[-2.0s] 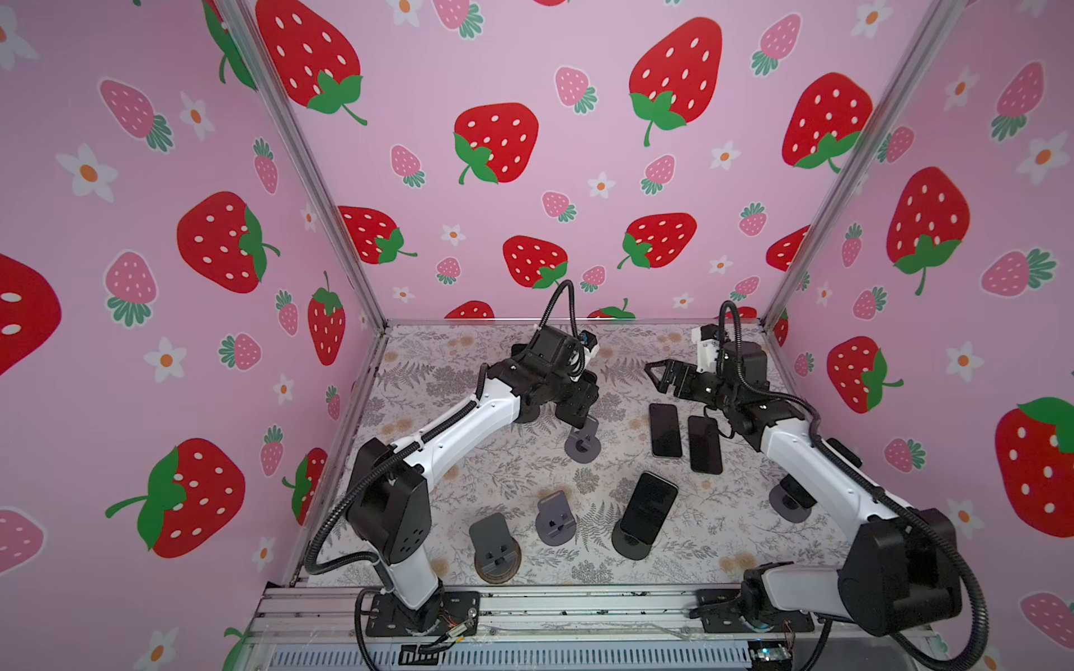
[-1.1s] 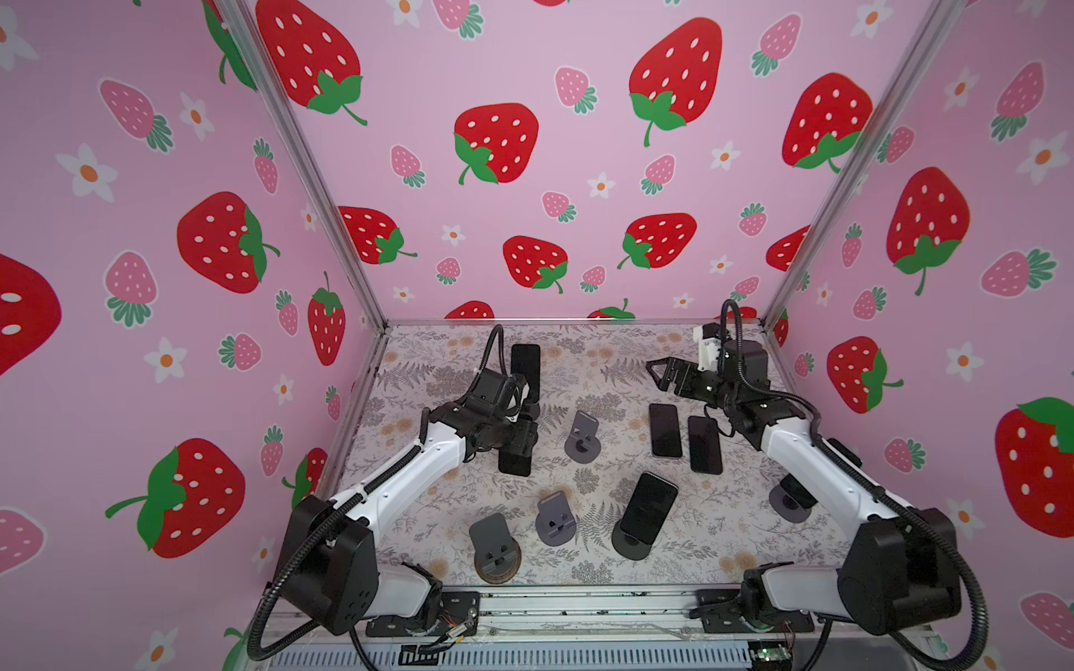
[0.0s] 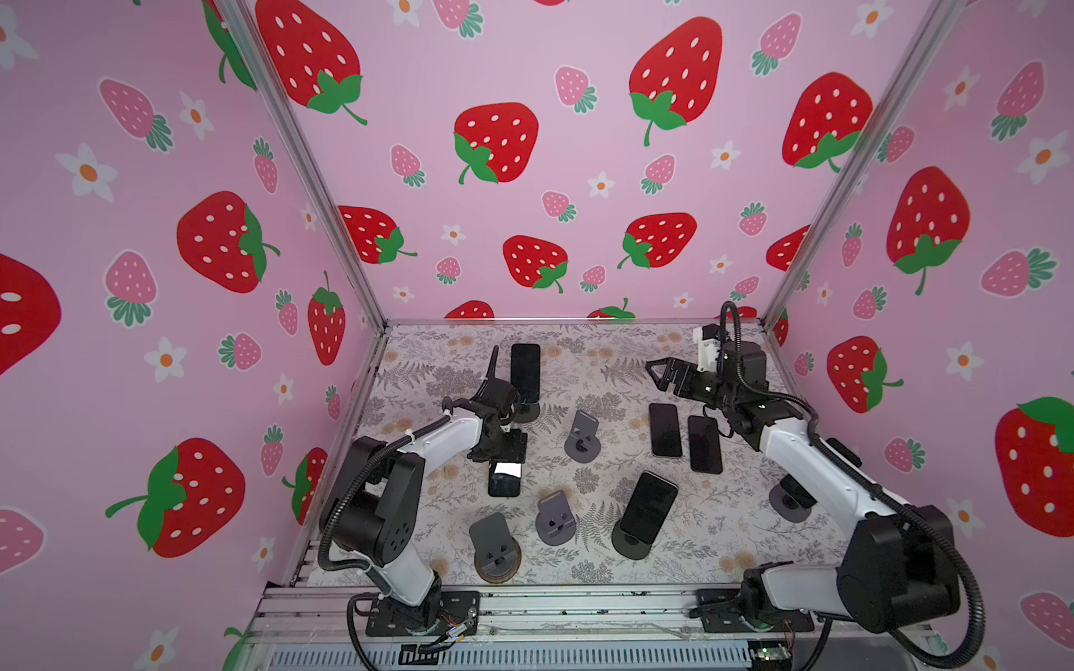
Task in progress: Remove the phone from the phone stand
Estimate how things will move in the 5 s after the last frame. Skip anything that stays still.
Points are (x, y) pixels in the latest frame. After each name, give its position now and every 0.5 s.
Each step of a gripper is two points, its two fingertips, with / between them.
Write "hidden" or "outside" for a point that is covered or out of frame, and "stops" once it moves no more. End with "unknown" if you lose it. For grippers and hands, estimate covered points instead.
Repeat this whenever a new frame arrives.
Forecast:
robot's left gripper: (497, 454)/(525, 455) (489, 459)/(518, 461) (490, 456)/(521, 458) (488, 420)/(522, 420) (477, 413)/(517, 413) (469, 421)/(509, 421) (472, 431)/(511, 432) stops
robot's right gripper: (647, 365)/(676, 373) (646, 362)/(675, 370) (644, 362)/(673, 370) (643, 353)/(681, 357) (657, 359)/(696, 371) (663, 407)/(707, 428) (649, 450)/(694, 474) (639, 471)/(686, 495) (633, 484)/(679, 509) (631, 499)/(670, 518) (627, 494)/(669, 513)

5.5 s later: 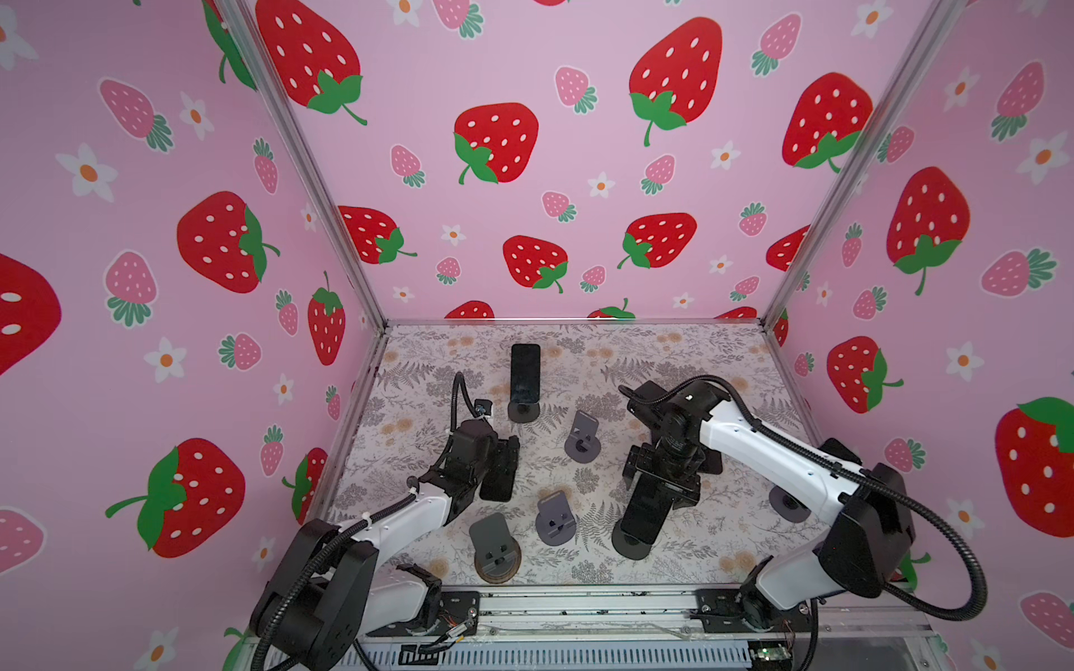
black phone: (648, 507) (648, 507) (648, 506) (649, 504) (649, 503) (649, 503) (649, 503) (648, 499) (651, 492) (645, 466) (629, 431)
dark grey phone stand: (636, 527) (636, 527) (636, 527) (637, 526) (638, 525) (638, 525) (638, 525) (638, 523) (641, 515) (641, 509) (641, 505)
robot's right gripper: (629, 490)/(673, 508) (632, 493)/(669, 508) (632, 492)/(667, 505) (633, 490)/(670, 502) (631, 486)/(671, 499) (626, 489)/(673, 508) (627, 501)/(669, 519) (629, 500)/(665, 515) (632, 491)/(668, 502) (625, 465)/(662, 473) (612, 438)/(646, 442)

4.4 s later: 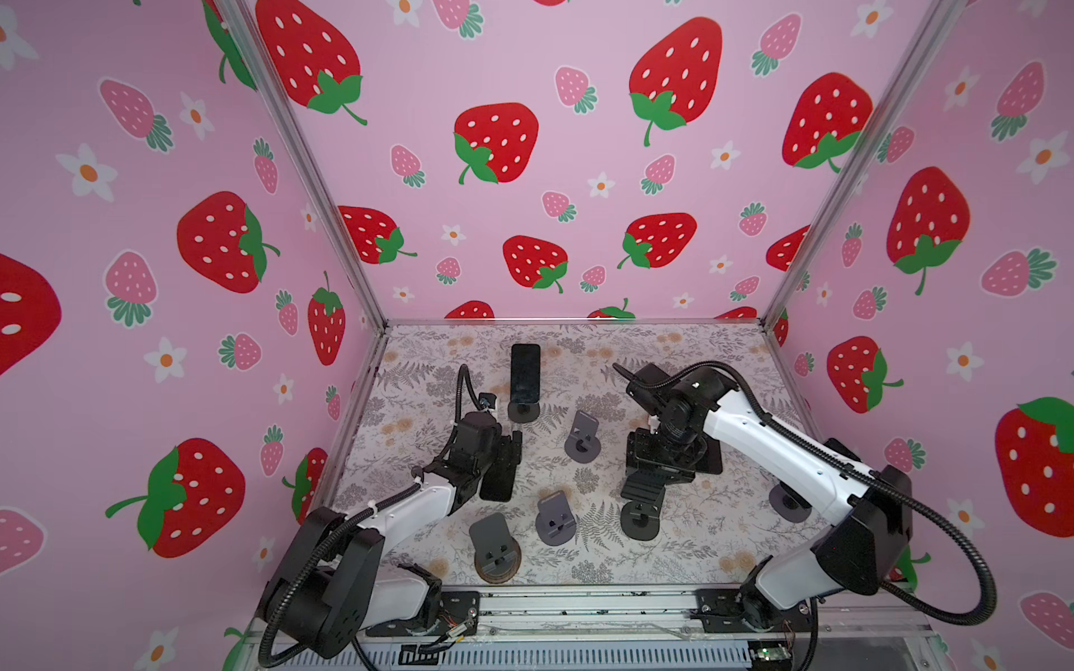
black phone: (648, 473) (632, 438) (641, 406) (642, 415) (639, 426) (636, 433) (633, 437) (631, 434) (626, 415) stops
robot's left gripper: (481, 429)/(519, 433) (474, 419)/(514, 420) (474, 412)/(514, 411) (480, 416)/(519, 414) (485, 416)/(522, 415) (485, 416)/(523, 415) (486, 416)/(524, 415) (495, 418)/(531, 419) (548, 415)/(577, 437) (584, 423)/(611, 458) (594, 418)/(617, 458)
robot's right gripper: (628, 474)/(664, 482) (616, 449)/(651, 454) (626, 408)/(660, 410) (631, 424)/(663, 420) (631, 444)/(661, 438) (633, 458)/(663, 451) (620, 443)/(649, 436) (619, 441)/(647, 434) (613, 416)/(642, 411) (603, 407)/(631, 416) (610, 403)/(633, 425)

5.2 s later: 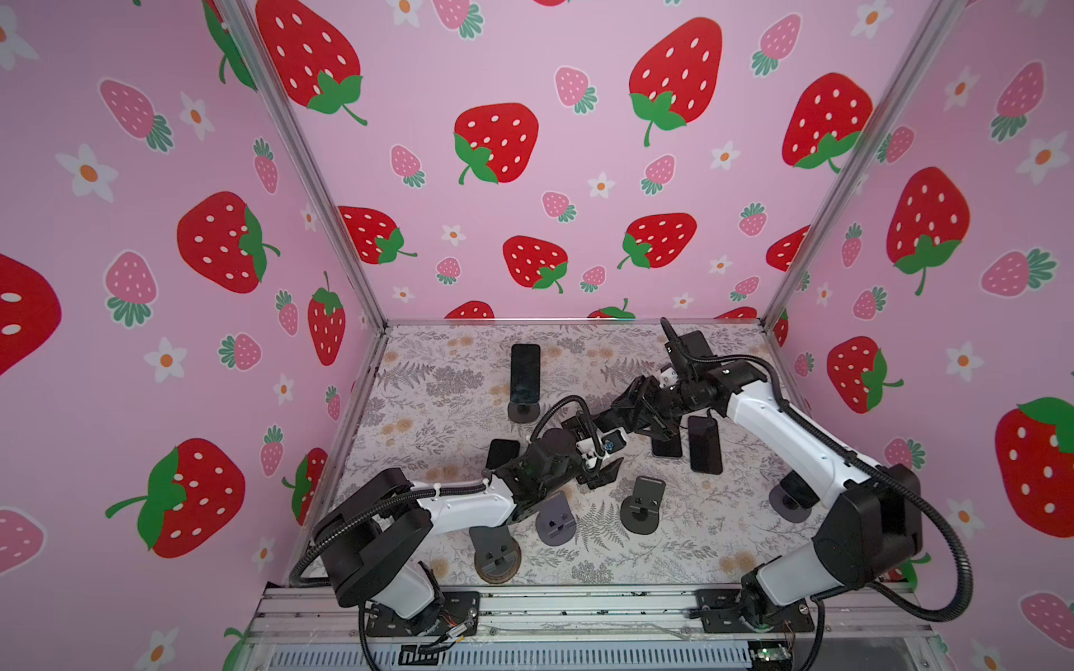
black phone: (619, 414) (616, 421) (614, 421) (612, 422) (611, 424) (607, 434) (601, 450) (596, 438) (596, 380) (593, 365) (584, 373)
robot's left gripper: (598, 414)/(619, 455) (598, 407)/(620, 446) (597, 410)/(618, 447) (599, 412)/(615, 439) (598, 416)/(614, 444) (591, 429)/(608, 455) (584, 443)/(602, 471) (575, 459)/(592, 487) (578, 391)/(601, 412) (575, 373)/(599, 385) (567, 382)/(590, 390)
robot's right gripper: (612, 407)/(633, 431) (610, 415)/(630, 441) (603, 413)/(622, 440) (601, 415)/(620, 442) (599, 416)/(620, 446) (599, 409)/(625, 445) (615, 389)/(646, 419) (639, 369)/(676, 390) (650, 368)/(687, 389) (671, 377)/(706, 400) (670, 383)/(703, 407)

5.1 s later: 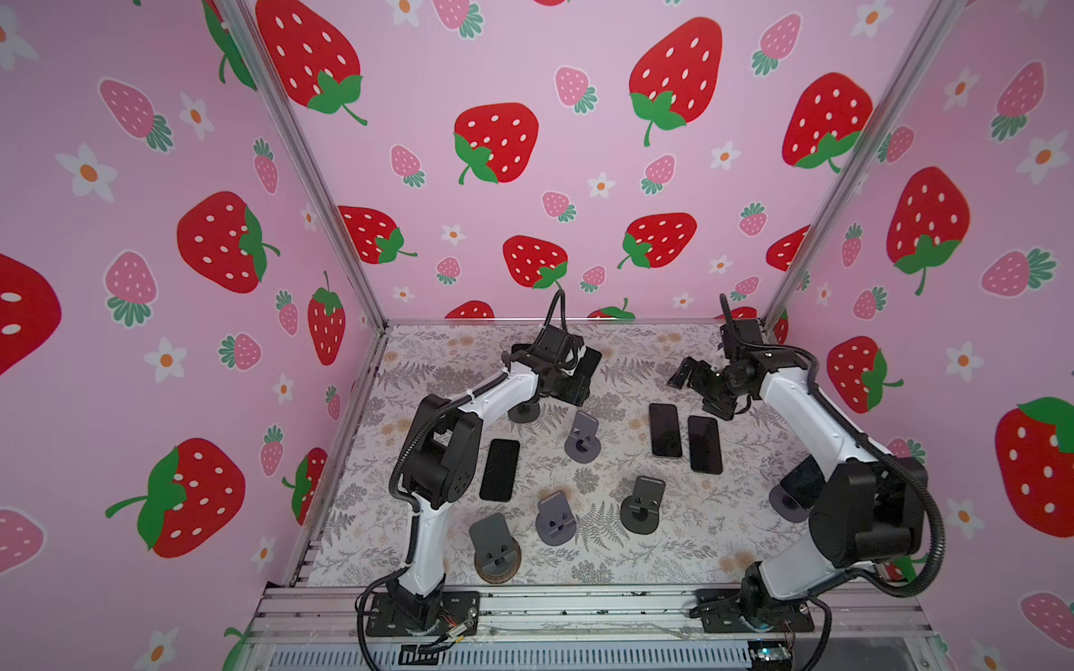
black phone: (582, 374) (584, 381) (586, 384) (586, 386) (587, 386) (587, 392) stops
robot's left gripper: (567, 383)/(590, 391) (569, 392)/(592, 399) (571, 395)/(594, 402) (572, 395)/(595, 402) (572, 395)/(594, 403) (573, 394)/(595, 403) (573, 392)/(596, 401) (579, 350)/(604, 359) (563, 342)/(596, 354) (543, 352)/(581, 365) (541, 369)/(578, 383)
robot's right gripper: (669, 383)/(702, 407) (665, 388)/(697, 412) (664, 388)/(696, 412) (664, 388)/(695, 413) (659, 380)/(689, 403) (639, 383)/(667, 407) (643, 385)/(671, 408) (658, 375)/(691, 394) (708, 369)/(751, 388) (817, 387)/(861, 421) (844, 424)/(887, 464)

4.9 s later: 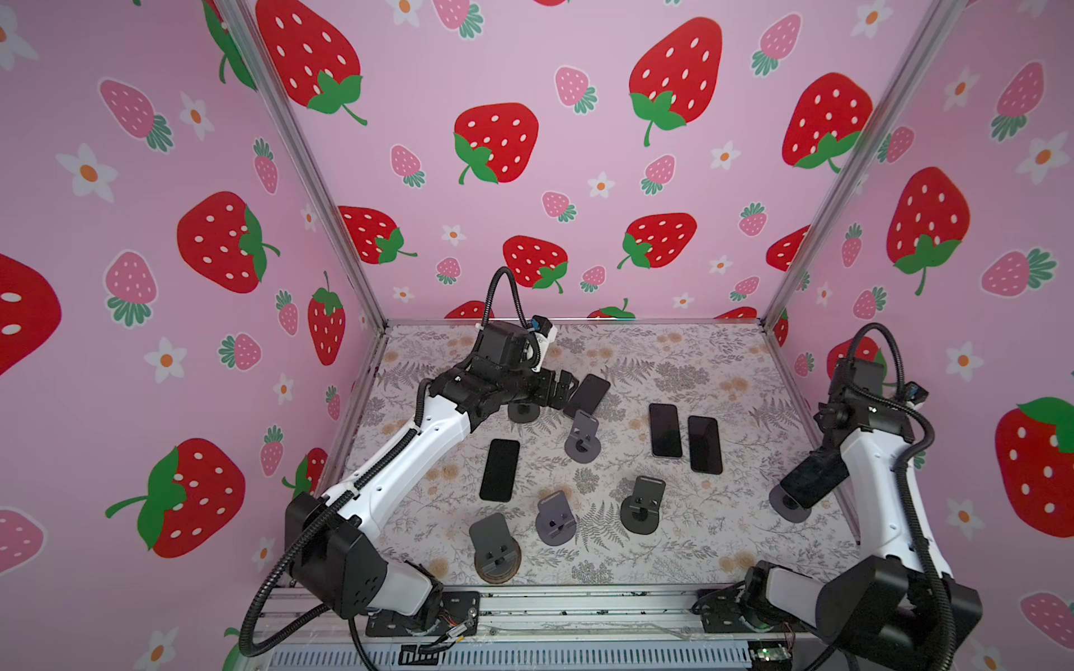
black phone: (819, 475) (819, 475) (819, 475) (819, 475) (818, 474) (816, 473) (816, 470) (769, 426) (714, 395) (695, 378) (705, 379)
robot's left gripper: (541, 368)/(577, 382) (545, 373)/(581, 387) (548, 379)/(583, 392) (548, 379)/(583, 392) (549, 380)/(584, 393) (550, 385)/(585, 396) (550, 385)/(585, 396) (543, 382)/(579, 393) (508, 389)/(547, 397) (487, 398)/(527, 404) (478, 400)/(520, 408)
robot's right gripper: (849, 423)/(892, 463) (818, 434)/(860, 470) (815, 442)/(855, 476) (818, 447)/(852, 479) (812, 447)/(855, 483) (809, 450)/(844, 477) (813, 447)/(846, 474) (761, 402)/(795, 419) (693, 368)/(725, 377) (682, 357)/(712, 359) (683, 366)/(711, 365)

